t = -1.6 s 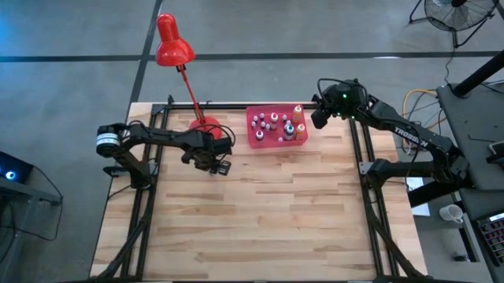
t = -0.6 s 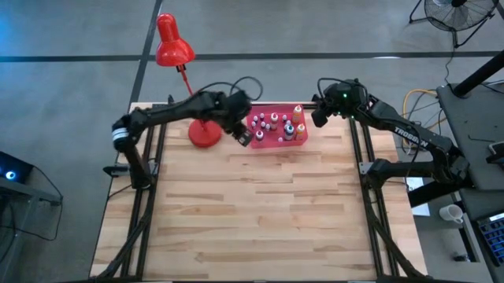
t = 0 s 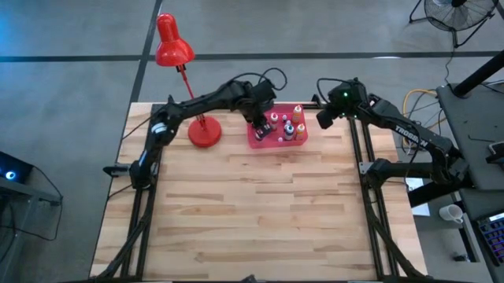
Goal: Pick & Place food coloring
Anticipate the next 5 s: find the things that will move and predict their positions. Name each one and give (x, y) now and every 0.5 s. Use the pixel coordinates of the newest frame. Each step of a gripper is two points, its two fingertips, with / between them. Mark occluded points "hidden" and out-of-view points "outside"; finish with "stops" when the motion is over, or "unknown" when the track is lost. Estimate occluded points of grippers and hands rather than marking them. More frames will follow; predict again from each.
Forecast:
robot's left gripper: (260, 121)/(261, 122) (246, 124)/(247, 125) (250, 127)/(251, 128) (247, 135)/(247, 136) (247, 136)/(248, 137) (247, 134)/(248, 135) (246, 130)/(249, 134) (245, 126)/(247, 131) (242, 120)/(245, 125) (242, 115)/(245, 119) (228, 127)/(231, 130)
robot's right gripper: (324, 107)/(326, 105) (325, 105)/(328, 103) (326, 104)/(328, 103) (326, 104)/(328, 102) (326, 108)/(329, 106) (325, 106)/(328, 104) (324, 106)/(326, 104) (324, 106)/(326, 104) (320, 94)/(323, 92) (305, 108)/(305, 106) (320, 115)/(321, 113)

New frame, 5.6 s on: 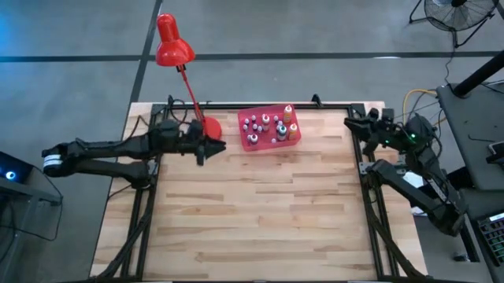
robot's left gripper: (225, 142)/(226, 145) (226, 149)/(225, 153) (216, 156)/(215, 161) (206, 168)/(205, 172) (199, 163)/(198, 167) (199, 170)/(197, 175) stops
robot's right gripper: (343, 122)/(343, 120) (341, 124)/(341, 122) (344, 139)/(344, 136) (336, 151)/(335, 148) (321, 162)/(321, 160) (322, 170)/(321, 167) (324, 176)/(322, 173) (326, 184)/(324, 181) stops

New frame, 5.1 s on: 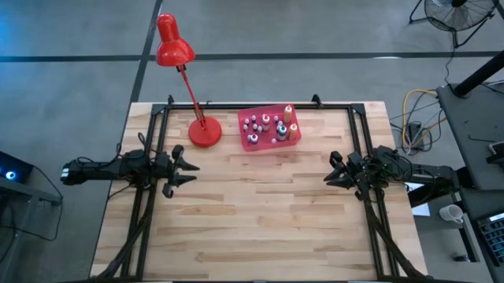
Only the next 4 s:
robot's right gripper: (326, 183)/(324, 181) (326, 182)/(324, 179) (327, 185)/(325, 182) (321, 170)/(320, 166) (336, 127)/(339, 124) (319, 166)/(319, 162) (324, 188)/(323, 184) stops

